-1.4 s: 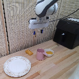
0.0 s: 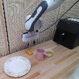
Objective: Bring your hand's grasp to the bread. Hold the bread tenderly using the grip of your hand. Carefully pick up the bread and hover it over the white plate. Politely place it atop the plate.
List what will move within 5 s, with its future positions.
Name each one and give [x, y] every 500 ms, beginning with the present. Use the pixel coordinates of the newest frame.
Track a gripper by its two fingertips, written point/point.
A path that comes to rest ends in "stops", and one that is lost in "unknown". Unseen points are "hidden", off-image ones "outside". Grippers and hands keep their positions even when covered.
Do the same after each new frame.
golden bread loaf: [29, 52] [29, 52] [29, 52] [30, 52] [31, 49] [30, 39] [26, 37] [21, 46] [18, 57] [17, 64] [16, 65]
robot gripper with blue fingertips: [28, 46]/[34, 44] [27, 49]/[33, 46] [27, 51]/[32, 49] [27, 53]/[31, 51] [28, 49]/[32, 47] [27, 40]/[31, 38] [22, 38]/[27, 36] [17, 48]/[22, 45] [15, 58]/[20, 55] [13, 65]/[18, 62] [11, 66]/[18, 62]

